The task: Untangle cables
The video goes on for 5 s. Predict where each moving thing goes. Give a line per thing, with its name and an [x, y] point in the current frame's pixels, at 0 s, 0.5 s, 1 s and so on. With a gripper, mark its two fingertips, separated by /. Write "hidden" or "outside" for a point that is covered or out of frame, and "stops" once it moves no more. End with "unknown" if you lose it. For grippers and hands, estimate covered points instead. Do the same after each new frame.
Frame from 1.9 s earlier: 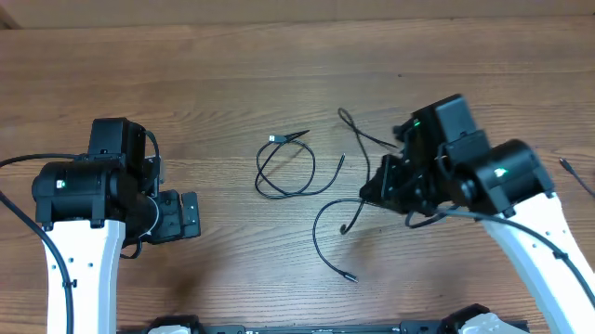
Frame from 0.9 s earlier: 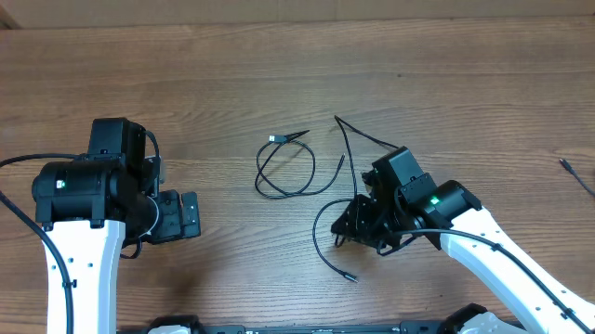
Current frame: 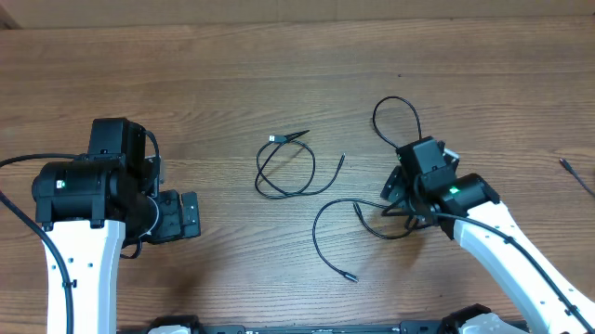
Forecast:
long black cable: [375, 187] [374, 186] [378, 180] [389, 166] [401, 175] [406, 184] stops
robot's right gripper: [393, 186]/[423, 201] [410, 179]/[434, 195] [405, 183]/[405, 183] [438, 145]/[438, 145] [519, 95]/[519, 95] [449, 154]/[453, 155] [340, 197]/[366, 191] [322, 234]/[345, 219] [314, 249]/[328, 236] [326, 253]/[328, 251] [325, 233]/[325, 233]

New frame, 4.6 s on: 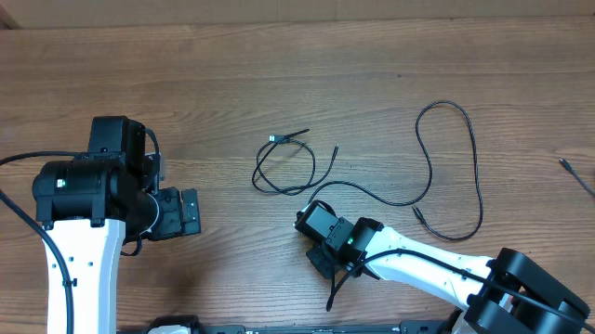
long black cable: [406, 184] [405, 183] [405, 183] [405, 183] [405, 183] [405, 183] [423, 179] [445, 174] [459, 185] [460, 191] [459, 193]
robot's right gripper: [325, 252]/[325, 252] [327, 208]/[327, 208] [429, 155]/[434, 156] [340, 230]/[357, 223] [316, 261]/[331, 247] [320, 251]/[320, 251] [348, 221]/[348, 221] [454, 158]/[454, 158] [436, 206]/[436, 206] [414, 213]/[414, 213] [420, 227]/[422, 228]

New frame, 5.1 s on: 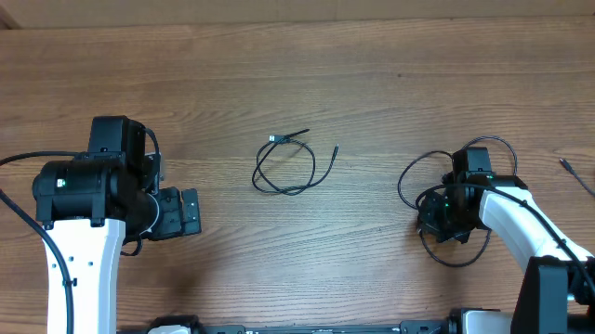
long black cable: [458, 194] [456, 190] [456, 194] [442, 176] [440, 174] [438, 171] [441, 169] [449, 190] [450, 196] [439, 150] [438, 135]
robot's right gripper: [420, 226]/[424, 228] [420, 224]/[426, 228] [418, 232]/[418, 232] [412, 142]/[412, 142] [385, 134]/[413, 143] [391, 141]/[429, 142] [385, 186]/[424, 182] [403, 199]/[413, 198] [406, 167]/[406, 167] [456, 63]/[456, 63] [436, 80]/[437, 80]

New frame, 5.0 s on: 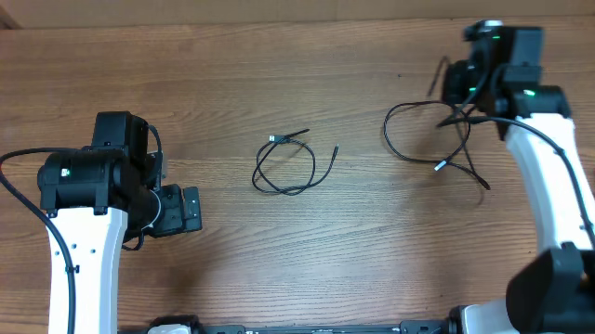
long black cable: [438, 134] [432, 146] [426, 153] [424, 156] [423, 157] [425, 159] [435, 152] [463, 112] [521, 49] [548, 65] [550, 71]
robot's right gripper: [442, 78]/[442, 78] [444, 84]/[444, 84] [434, 83]/[441, 85] [381, 117]/[417, 119] [384, 137]/[399, 137] [386, 143]/[400, 142] [394, 143]/[394, 143] [465, 38]/[465, 38] [576, 3]/[576, 3] [538, 67]/[568, 71] [510, 72]/[554, 80]

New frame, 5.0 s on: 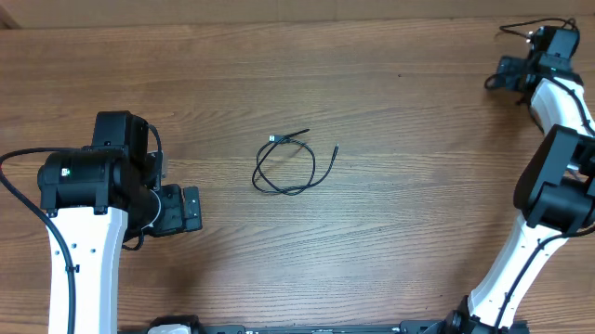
long black cable: [550, 71] [556, 80] [561, 80] stops
short coiled black cable: [291, 164] [291, 164] [291, 164] [291, 164] [291, 164] [291, 164] [291, 164] [291, 164] [291, 168] [291, 173] [290, 176]
robot's right gripper: [514, 71]/[559, 80] outside [473, 25]/[531, 38] [405, 95]/[455, 113] [317, 161]/[357, 166] [296, 208]/[326, 181] [283, 203]/[305, 175] [274, 216]/[289, 188] [274, 214]/[290, 185] [272, 217]/[279, 208] [259, 201]/[283, 175]

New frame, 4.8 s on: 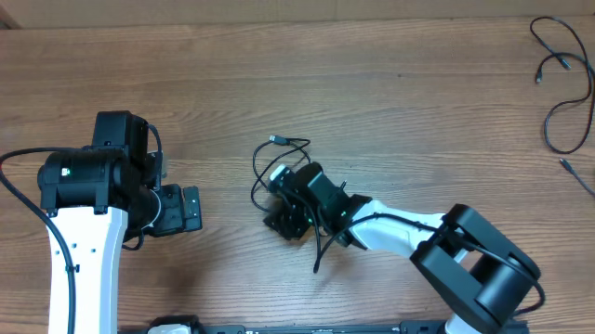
short coiled black cable: [290, 176] [290, 176] [290, 178] [292, 183] [295, 187] [312, 196] [357, 186] [384, 158] stops
robot's right gripper: [267, 218]/[285, 198] [264, 207]/[288, 183] [257, 223]/[277, 198] [280, 230]/[302, 198] [286, 238]/[298, 206] [299, 228]/[299, 227] [351, 165]/[351, 165] [408, 129]/[436, 124] [371, 132]/[413, 124] [357, 142]/[401, 136] [328, 150]/[368, 144]

